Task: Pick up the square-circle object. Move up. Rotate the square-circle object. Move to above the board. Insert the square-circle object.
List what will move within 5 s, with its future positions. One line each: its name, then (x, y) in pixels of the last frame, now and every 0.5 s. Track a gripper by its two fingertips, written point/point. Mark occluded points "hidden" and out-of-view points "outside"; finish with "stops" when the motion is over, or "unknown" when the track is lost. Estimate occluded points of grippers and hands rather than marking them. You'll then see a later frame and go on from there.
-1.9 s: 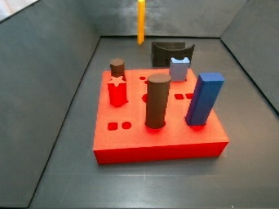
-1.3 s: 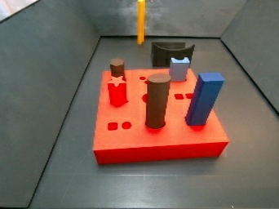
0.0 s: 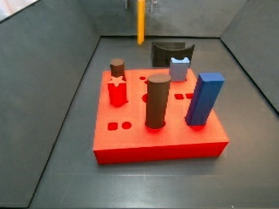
yellow two-pronged square-circle peg: (141, 21) (139, 21) (139, 19) (140, 18) (140, 9) (135, 6) (127, 6) (123, 6) (122, 7) (120, 12) (121, 24)
gripper: (151, 12)/(130, 9) (146, 15)/(134, 13) (144, 12)/(135, 11) (146, 10)/(137, 9) outside outside outside outside outside outside (128, 12)/(115, 11)

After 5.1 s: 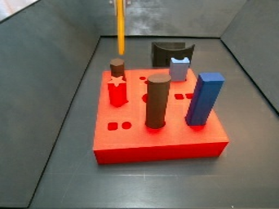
yellow two-pronged square-circle peg: (121, 27) (121, 36) (121, 37) (121, 37) (121, 37) (121, 37) (121, 37) (121, 37) (121, 37) (121, 35) (111, 21)
gripper: (128, 16)/(115, 15) (137, 29)/(110, 28) (137, 9)/(108, 9) (136, 3)/(107, 1) (134, 5)/(110, 1) (130, 6)/outside (126, 7)/outside (121, 7)/outside (121, 22)/(122, 13) (122, 32)/(123, 28) (108, 13)/(109, 10)

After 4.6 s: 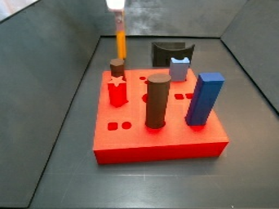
yellow two-pronged square-circle peg: (121, 34) (108, 18) (102, 7) (105, 5) (109, 4) (122, 4) (127, 4) (124, 5) (114, 14) (113, 38) (116, 56)
gripper: (121, 30)/(121, 25) (106, 9)/(107, 6) outside outside outside outside outside outside outside (127, 26)/(97, 30) (136, 54)/(110, 59)

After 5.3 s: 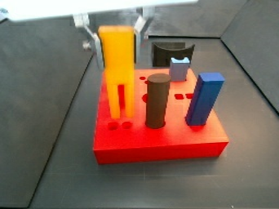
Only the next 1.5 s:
yellow two-pronged square-circle peg: (118, 67) (116, 75) (114, 82) (115, 83)
gripper: (133, 61)/(108, 66) (131, 72)/(106, 77) (128, 77)/(103, 82) (129, 77)/(104, 82)

